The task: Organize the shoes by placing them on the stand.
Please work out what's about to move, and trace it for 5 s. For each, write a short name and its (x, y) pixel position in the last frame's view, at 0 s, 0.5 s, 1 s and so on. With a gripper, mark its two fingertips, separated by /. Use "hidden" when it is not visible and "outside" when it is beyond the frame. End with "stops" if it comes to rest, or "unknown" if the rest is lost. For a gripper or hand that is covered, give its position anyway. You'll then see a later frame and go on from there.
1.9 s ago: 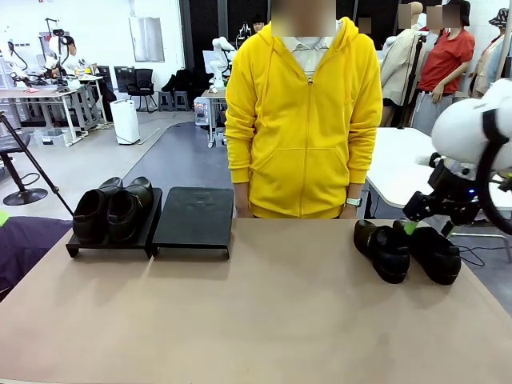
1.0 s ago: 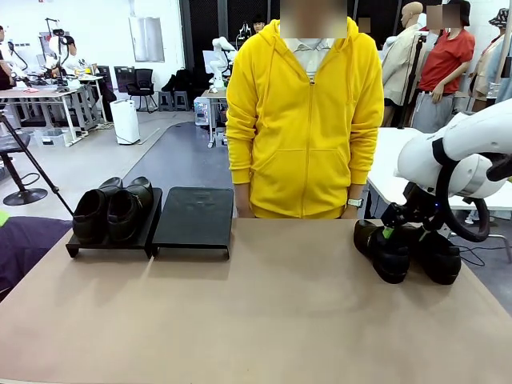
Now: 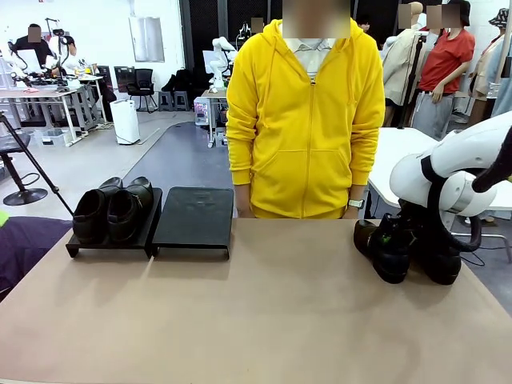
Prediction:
black leather shoe: (382, 251) (382, 251) (387, 245) (410, 236) (424, 257) (394, 260) (287, 274) (263, 298) (250, 312) (247, 315) (247, 315)
robot's right gripper: (408, 243)/(384, 242) (399, 245)/(390, 244) (399, 237)/(398, 236) (432, 226)/(430, 226) (445, 248)/(443, 247) (404, 244)/(402, 244) (297, 273)/(295, 272) (278, 292)/(276, 292) (265, 309)/(262, 308) (260, 300)/(243, 295) (322, 249)/(286, 236)

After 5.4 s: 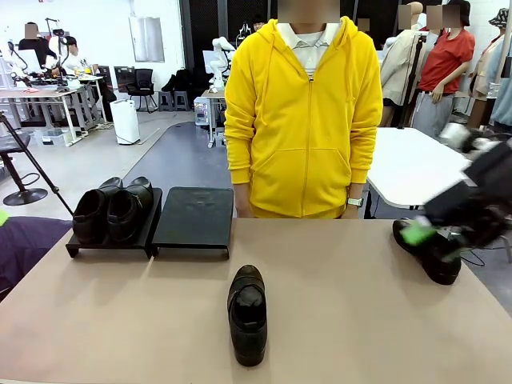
robot's left gripper: (2, 222)/outside (2, 222)/outside (2, 222)/outside (2, 222)/outside (71, 198)/(39, 223) (241, 247)/(203, 267) (275, 261)/(237, 278) (277, 277)/(237, 288) (286, 297)/(245, 303) (289, 302)/(249, 307) (285, 304)/(253, 309)
robot's right gripper: (449, 259)/(420, 241) outside/(498, 263) outside/(490, 261) stops

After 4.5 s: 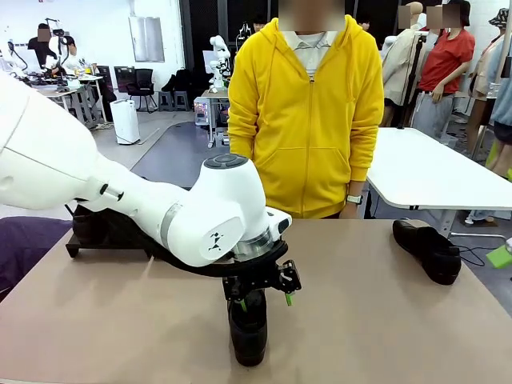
black leather shoe: (247, 315) (247, 315) (247, 315) (247, 315) (217, 296) (187, 277) (157, 258) (160, 233) (163, 209) (168, 208) (170, 210)
robot's left gripper: (289, 302)/(249, 307) (285, 304)/(253, 309) (269, 311)/(256, 312) (264, 313)/(262, 313) (264, 292)/(262, 292) (183, 246)/(181, 245) (175, 252)/(173, 252) (178, 249)/(176, 249) (171, 200)/(169, 200) (179, 204)/(178, 204) (180, 205)/(178, 205)

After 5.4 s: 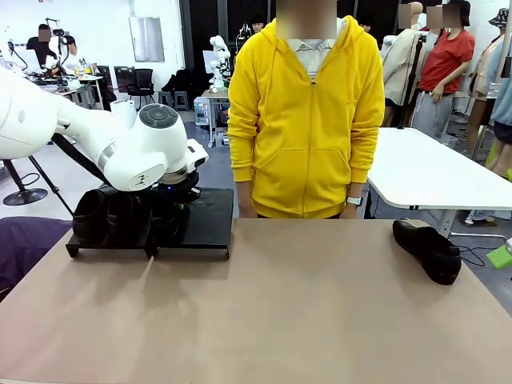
robot's left gripper: (182, 206)/(179, 206) (189, 203)/(172, 200) (196, 189)/(166, 185) (195, 177)/(161, 174) (131, 231)/(99, 237) (37, 249)/(1, 262) (62, 253)/(24, 262) stops
robot's right gripper: outside/(492, 262) outside/(492, 262) outside/(492, 262) outside/(492, 262) outside/(492, 262) outside/(492, 262) outside/(493, 262) outside/(493, 262) (489, 303)/(457, 289) (461, 271)/(429, 275) (460, 270)/(429, 274)

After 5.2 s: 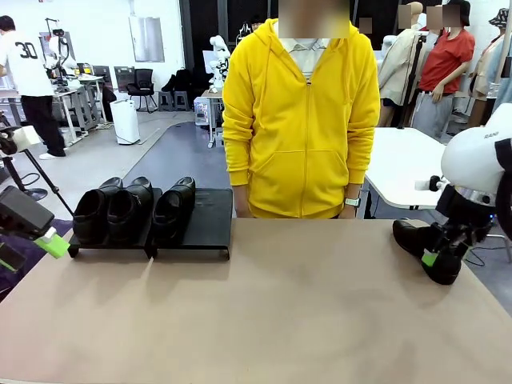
black leather shoe: (428, 252) (428, 252) (428, 252) (428, 252) (429, 247) (429, 243) (434, 243) (458, 263) (439, 274) (355, 274) (285, 277)
robot's right gripper: (457, 256)/(427, 260) (446, 238)/(418, 243) (433, 239)/(407, 243) (431, 244)/(407, 248) (424, 246)/(411, 248) (418, 247)/(417, 247) (428, 232)/(427, 232) (460, 255)/(458, 255) (465, 261)/(463, 261) (369, 258)/(367, 257) (261, 264)/(259, 264)

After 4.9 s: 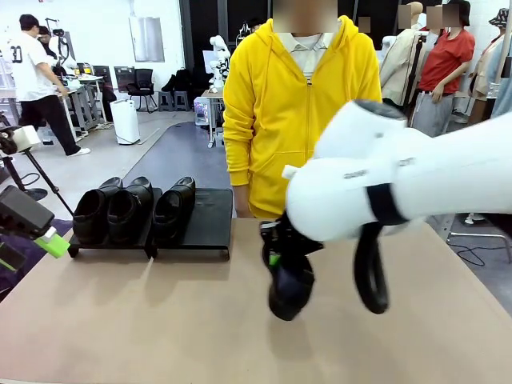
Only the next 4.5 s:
black leather shoe: (288, 274) (273, 291) (264, 303) (262, 307) stops
robot's left gripper: (62, 251)/(24, 261) (62, 251)/(24, 261) (62, 251)/(24, 261) (62, 251)/(24, 261) (61, 251)/(23, 261) (61, 251)/(23, 261) (61, 251)/(23, 261) (61, 251)/(23, 261) (64, 249)/(27, 261) (224, 248)/(178, 262)
robot's right gripper: (271, 262)/(269, 262) (254, 286)/(253, 285) (254, 291)/(252, 290) (259, 291)/(238, 287) (304, 271)/(266, 260) (476, 282)/(437, 264) outside/(501, 270) outside/(496, 273) stops

